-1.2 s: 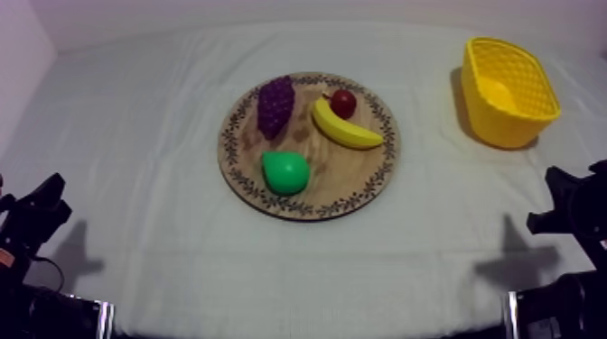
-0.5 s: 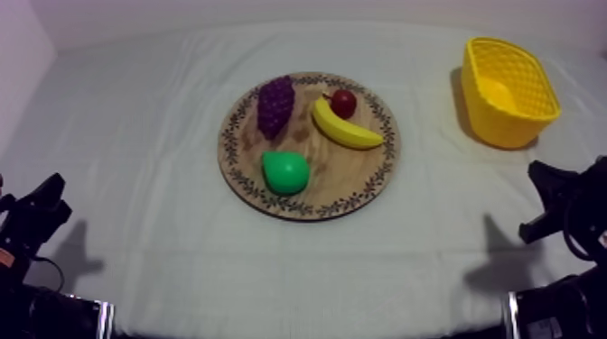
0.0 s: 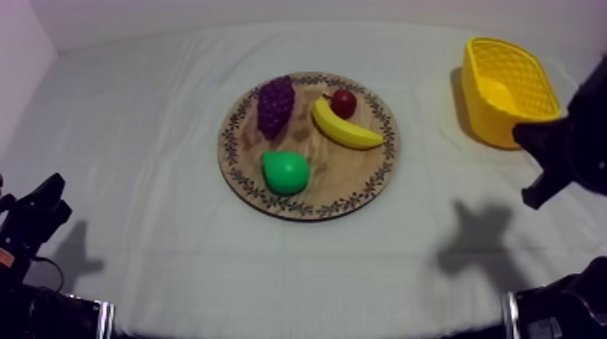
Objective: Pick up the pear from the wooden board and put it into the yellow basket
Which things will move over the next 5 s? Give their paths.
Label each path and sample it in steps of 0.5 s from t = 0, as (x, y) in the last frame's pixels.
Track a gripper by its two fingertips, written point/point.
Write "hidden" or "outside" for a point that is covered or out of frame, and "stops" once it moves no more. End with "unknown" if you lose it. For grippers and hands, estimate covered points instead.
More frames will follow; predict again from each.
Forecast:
green pear: (285, 172) (285, 172) (285, 172) (285, 172) (285, 172) (285, 172) (287, 166) (294, 137) (300, 107) (339, 61) (441, 18)
right gripper: (516, 132)/(526, 199) (453, 88)/(494, 151) (341, 96)/(389, 144) (288, 145)/(304, 182) (285, 151)/(291, 184) (284, 155)/(275, 190) (289, 152)/(276, 184) (296, 124)/(281, 154) (303, 95)/(286, 125) (343, 52)/(323, 79) (449, 11)/(424, 27)

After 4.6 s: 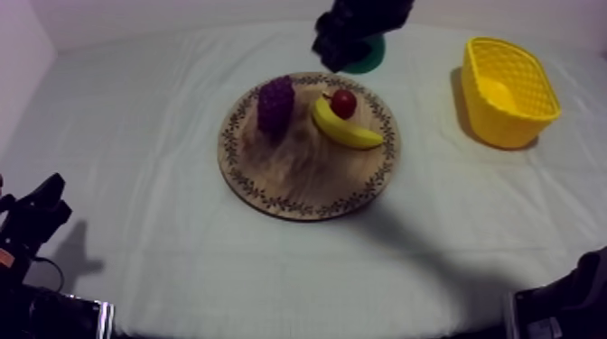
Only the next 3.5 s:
green pear: (357, 46) (462, 11) (525, 20) (523, 60) (485, 82) (499, 96) stops
right gripper: (361, 39)/(340, 64) (470, 4)/(445, 18) (539, 11)/(512, 22) (536, 52)/(510, 62) (534, 63)/(500, 71) (532, 23)/(512, 33) (555, 22)/(538, 44) (553, 98)/(552, 147)

